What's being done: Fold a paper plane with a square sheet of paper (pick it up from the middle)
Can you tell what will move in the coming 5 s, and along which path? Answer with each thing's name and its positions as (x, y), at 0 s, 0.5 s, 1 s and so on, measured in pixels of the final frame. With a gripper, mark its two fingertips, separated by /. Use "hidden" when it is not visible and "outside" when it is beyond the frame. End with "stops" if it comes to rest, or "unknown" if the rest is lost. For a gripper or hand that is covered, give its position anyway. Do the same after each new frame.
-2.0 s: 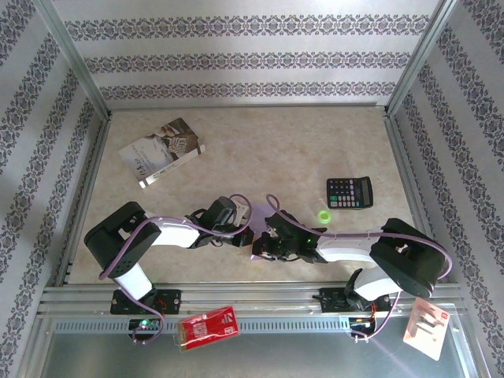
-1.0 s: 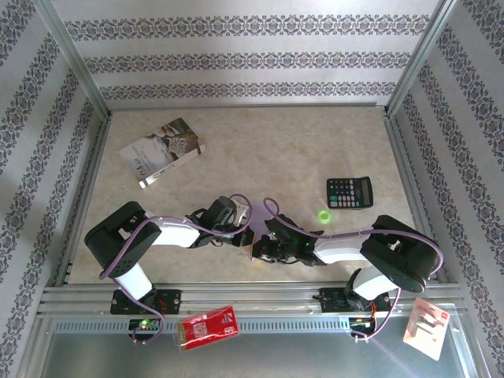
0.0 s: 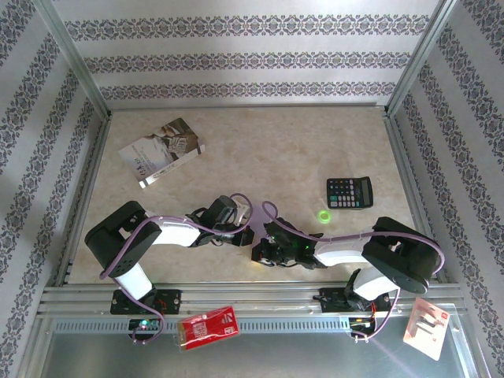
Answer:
robot's right gripper: (252, 258)/(252, 258) (254, 258)/(254, 259) (255, 254)/(255, 255) (263, 233)/(263, 233) (265, 237)/(265, 237) (267, 238)/(267, 238) (262, 240)/(262, 240) (260, 243)/(260, 243) (264, 238)/(264, 239) stops

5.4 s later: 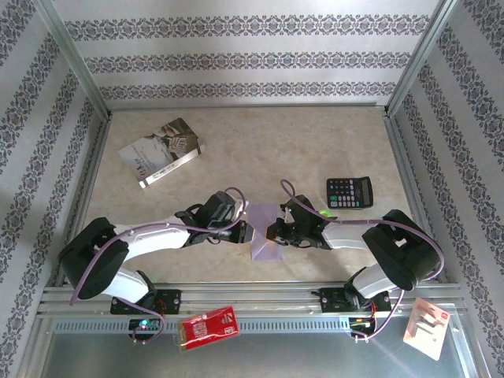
robot's left gripper: (250, 234)/(253, 235) (260, 253)/(260, 253) (259, 255)/(259, 255) (252, 262)/(252, 262) (258, 255)/(258, 255) stops
robot's right gripper: (266, 237)/(267, 237) (267, 237)/(267, 237) (267, 237)/(267, 237) (267, 237)/(267, 237) (267, 237)/(267, 237) (268, 237)/(268, 238) (263, 245)/(263, 245) (260, 248)/(261, 248) (267, 240)/(267, 240) (276, 232)/(276, 233) (281, 226)/(281, 226)

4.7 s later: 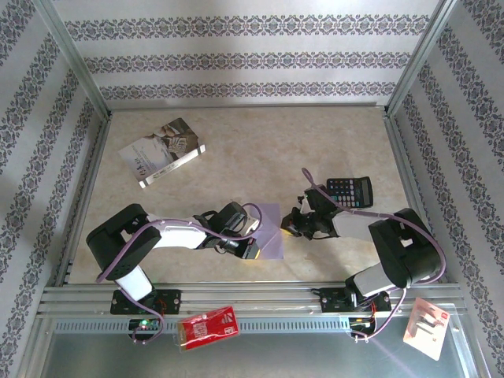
robot's left gripper: (257, 255)/(257, 255) (257, 255)/(257, 255) (257, 255)/(257, 255) (257, 255)/(257, 255) (257, 255)/(257, 255) (260, 244)/(266, 245) (259, 232)/(259, 232) stops
robot's right gripper: (281, 228)/(281, 228) (271, 237)/(271, 237) (262, 247)/(262, 247) (262, 246)/(263, 246) (278, 231)/(279, 231) (286, 224)/(289, 226) (280, 242)/(288, 245) (278, 252)/(286, 255) (279, 253)/(285, 255) (276, 251)/(283, 254) (269, 247)/(276, 249)

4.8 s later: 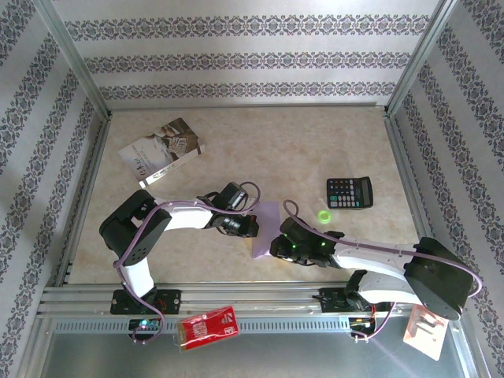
purple sheet of paper: (266, 229) (265, 228) (266, 230) (269, 229) (280, 223) (283, 222) (257, 236) stops
robot's left gripper: (257, 235)/(257, 235) (257, 235)/(257, 235) (257, 235)/(257, 235) (257, 235)/(257, 235) (251, 216)/(262, 215) (218, 207)/(229, 203) (222, 214)/(230, 210) (244, 218)/(250, 214) (249, 223)/(255, 220) stops
robot's right gripper: (273, 250)/(280, 252) (266, 241)/(274, 243) (271, 246)/(278, 249) (278, 246)/(278, 246) (294, 230)/(294, 230) (271, 240)/(271, 240) (249, 253)/(251, 252) (249, 254)/(252, 252) (252, 252)/(257, 250) (255, 250)/(257, 249) (258, 243)/(258, 243)

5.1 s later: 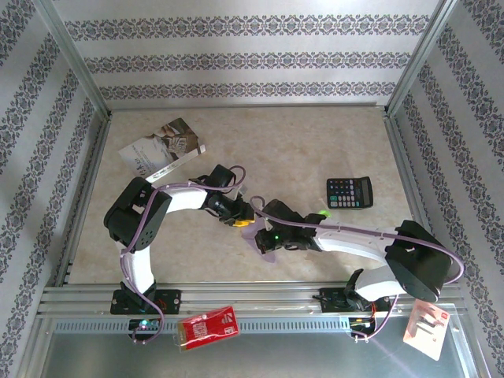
robot's right gripper: (258, 242)/(258, 242) (259, 241)/(260, 241) (258, 246)/(260, 246) (254, 253)/(257, 252) (254, 254)/(258, 252) (256, 253)/(256, 253) (260, 245)/(260, 245) (263, 241)/(264, 241) (266, 241)/(266, 241) stops

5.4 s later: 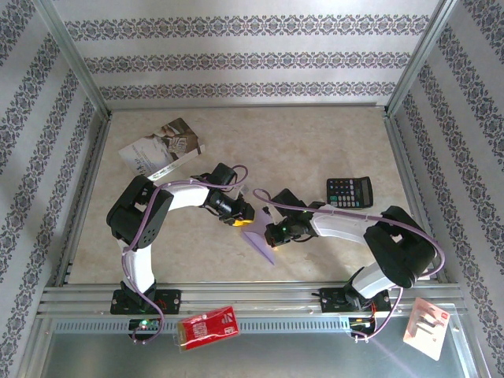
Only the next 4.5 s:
robot's left gripper: (248, 225)/(254, 223) (248, 225)/(254, 223) (248, 225)/(254, 223) (248, 225)/(254, 223) (249, 222)/(256, 219) (248, 214)/(254, 212) stops

